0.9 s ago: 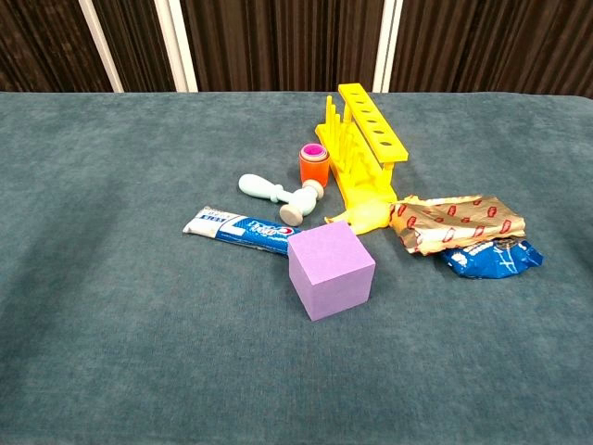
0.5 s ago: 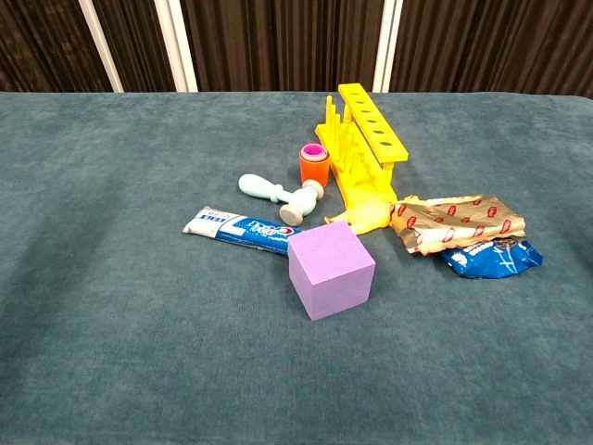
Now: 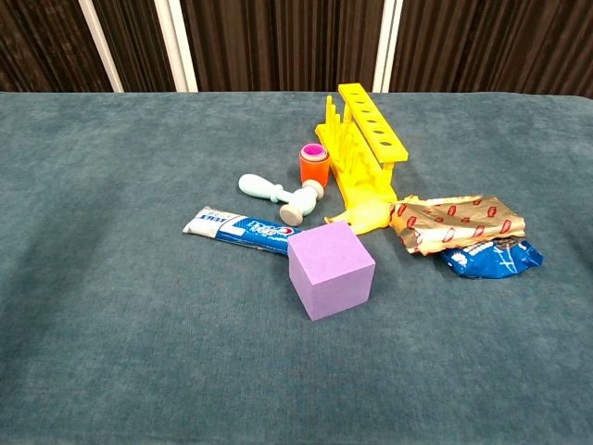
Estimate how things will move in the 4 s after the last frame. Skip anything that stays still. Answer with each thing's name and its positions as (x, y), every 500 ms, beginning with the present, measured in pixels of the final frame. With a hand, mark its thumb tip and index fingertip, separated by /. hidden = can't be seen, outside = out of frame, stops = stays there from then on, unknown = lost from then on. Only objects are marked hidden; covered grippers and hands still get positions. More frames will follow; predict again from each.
gold wrapper with red logos: (456, 223) (456, 223) (456, 223) (456, 223) (456, 224) (455, 225) (447, 225) (453, 202) (488, 143)
blue snack packet: (488, 257) (488, 257) (488, 257) (488, 257) (488, 257) (488, 258) (479, 263) (474, 266) (474, 266)
five-fingered robot hand: outside outside (578, 210)/(513, 127) (502, 230)/(448, 165) (490, 240)/(440, 178) (479, 247)/(434, 189) (458, 243)/(425, 198) (457, 215)/(431, 181) (494, 152)/(469, 121)

